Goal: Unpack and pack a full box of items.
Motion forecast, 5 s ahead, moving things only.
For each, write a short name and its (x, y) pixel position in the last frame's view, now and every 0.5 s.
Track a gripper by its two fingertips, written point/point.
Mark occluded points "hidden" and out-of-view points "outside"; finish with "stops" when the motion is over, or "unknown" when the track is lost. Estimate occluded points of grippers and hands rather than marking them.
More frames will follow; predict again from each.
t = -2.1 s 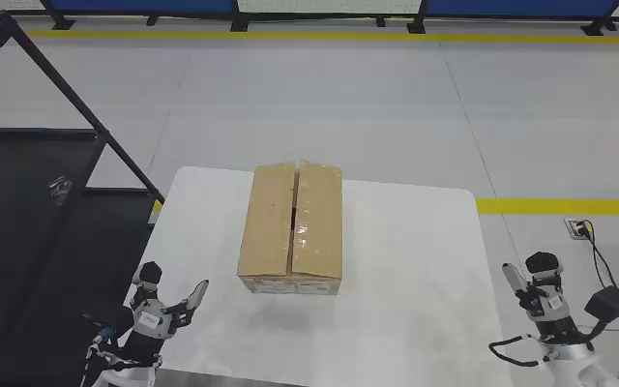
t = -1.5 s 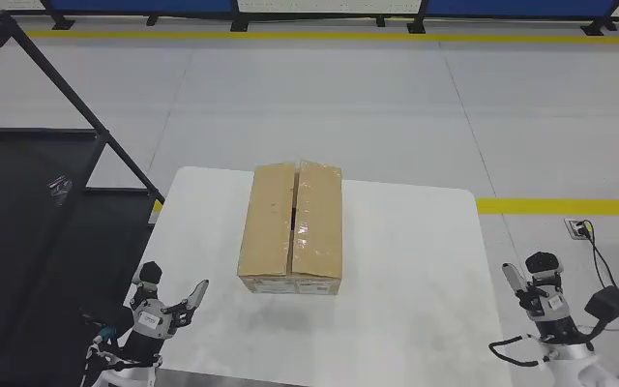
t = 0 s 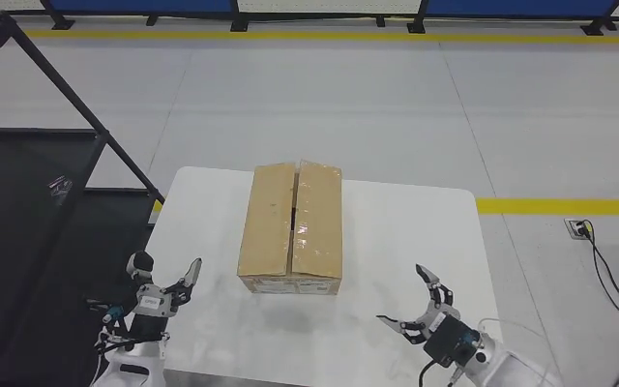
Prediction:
brown cardboard box: (292, 230) (292, 230) (292, 230) (292, 230) (292, 230) (292, 230) (291, 230) (288, 236) (293, 242) (296, 246) (298, 247)
robot's left gripper: (135, 254)/(201, 261) (138, 263)/(199, 270) (139, 263)/(199, 270) (147, 269)/(205, 275) (151, 273)/(206, 276) (153, 271)/(209, 274) (151, 269)/(208, 270) (131, 277)/(189, 272) (146, 282)/(205, 282) (176, 280)/(234, 291) (197, 279)/(253, 295)
robot's right gripper: (375, 321)/(419, 263) (309, 305)/(350, 254) (303, 303)/(344, 253) (288, 294)/(330, 247) (291, 273)/(314, 249) (293, 271)/(313, 246) (303, 256)/(303, 256) (308, 262)/(308, 261) (315, 268)/(316, 267) (312, 288)/(333, 261) (318, 334)/(367, 269)

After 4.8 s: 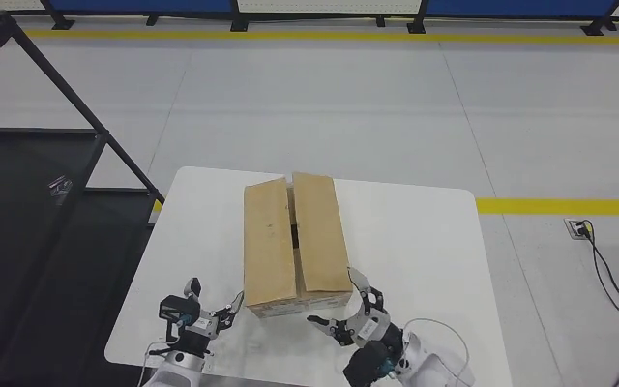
brown cardboard box: (296, 247) (300, 247) (306, 245) (308, 243) (310, 242) (307, 238) (303, 235) (302, 235) (301, 235) (304, 233) (307, 231)
robot's left gripper: (189, 279)/(245, 293) (211, 278)/(266, 298) (234, 277)/(287, 304) (227, 282)/(278, 311) (246, 279)/(294, 312) (266, 278)/(312, 317) (238, 270)/(288, 300) (211, 271)/(262, 298) (206, 271)/(258, 293) (234, 269)/(284, 298) (253, 267)/(301, 300)
robot's right gripper: (307, 323)/(352, 267) (325, 334)/(376, 268) (330, 331)/(381, 266) (329, 327)/(379, 264) (334, 330)/(386, 267) (367, 308)/(420, 259) (365, 309)/(411, 257) (371, 289)/(408, 250) (351, 302)/(373, 264) (339, 322)/(356, 279) (350, 290)/(359, 269)

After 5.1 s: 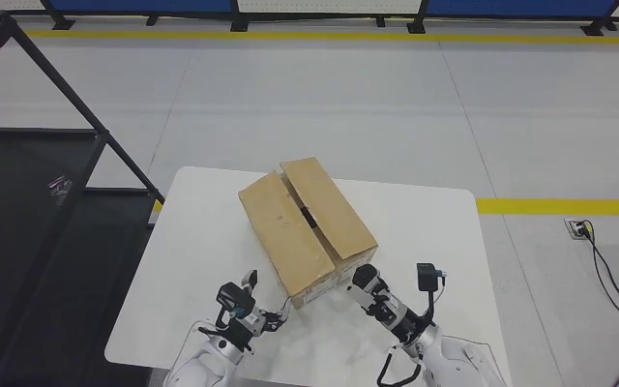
brown cardboard box: (308, 230) (308, 230) (309, 229) (311, 228) (311, 227) (311, 227) (311, 227) (311, 234) (310, 240) (310, 244) (314, 240)
robot's left gripper: (249, 269)/(298, 301) (231, 266)/(280, 293) (252, 264)/(299, 296) (267, 262)/(313, 297) (246, 264)/(294, 293) (229, 260)/(279, 285) (228, 260)/(278, 286) (220, 263)/(270, 287) (199, 263)/(251, 282) (174, 261)/(228, 274) (166, 261)/(221, 272)
robot's right gripper: (350, 290)/(359, 269) (347, 288)/(355, 269) (355, 283)/(354, 272) (364, 259)/(362, 261) (359, 243)/(357, 250) (350, 250)/(345, 255) (332, 260)/(337, 260) (319, 256)/(323, 257) (321, 264)/(321, 264) (328, 270)/(328, 270) (338, 262)/(338, 262)

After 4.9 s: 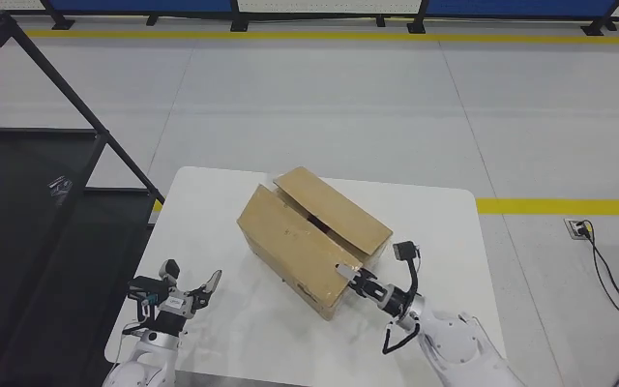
brown cardboard box: (313, 241) (315, 237) (315, 237) (315, 237) (316, 236) (319, 231) stops
robot's left gripper: (166, 261)/(221, 272) (166, 260)/(221, 271) (168, 257)/(223, 268) (169, 257)/(224, 268) (165, 256)/(220, 267) (156, 256)/(212, 264) (149, 257)/(207, 262) (150, 239)/(208, 242) (151, 235)/(208, 238) (189, 214)/(238, 225) (213, 209)/(260, 223)
robot's right gripper: (336, 264)/(336, 264) (351, 279)/(360, 262) (349, 302)/(376, 268) (328, 329)/(369, 285) (322, 309)/(371, 281) (343, 292)/(393, 275) (364, 281)/(410, 271) (363, 338)/(380, 279) (360, 346)/(374, 284) (377, 333)/(390, 280) (391, 342)/(403, 289)

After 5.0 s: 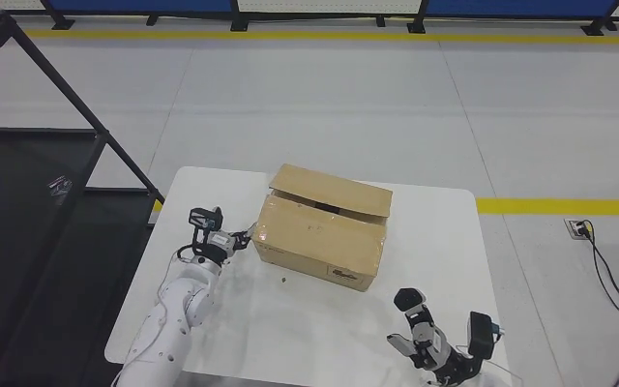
brown cardboard box: (322, 227) (328, 229) (333, 232) stops
robot's left gripper: (213, 209)/(260, 223) (221, 214)/(267, 232) (232, 226)/(277, 252) (197, 216)/(247, 226) (196, 216)/(246, 226) (212, 205)/(259, 219) (215, 204)/(261, 219) (224, 193)/(269, 214) (227, 185)/(274, 205) (204, 178)/(257, 190) (184, 181)/(240, 187)

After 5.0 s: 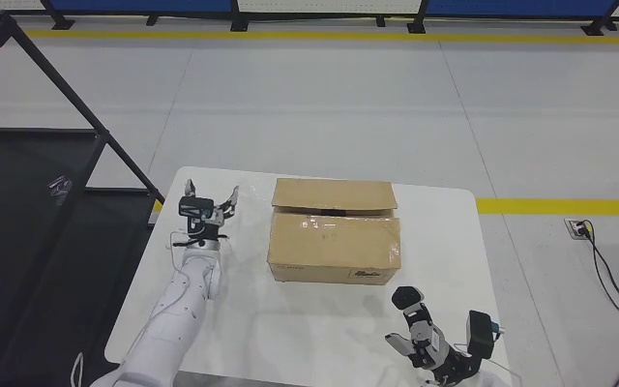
robot's left gripper: (184, 181)/(240, 187) (155, 201)/(213, 198) (130, 221)/(189, 209) (127, 224)/(186, 211) (107, 248)/(166, 230) (123, 257)/(180, 243) (150, 244)/(205, 244) (182, 214)/(228, 234) (179, 201)/(226, 219) (147, 210)/(202, 212) (142, 210)/(199, 211)

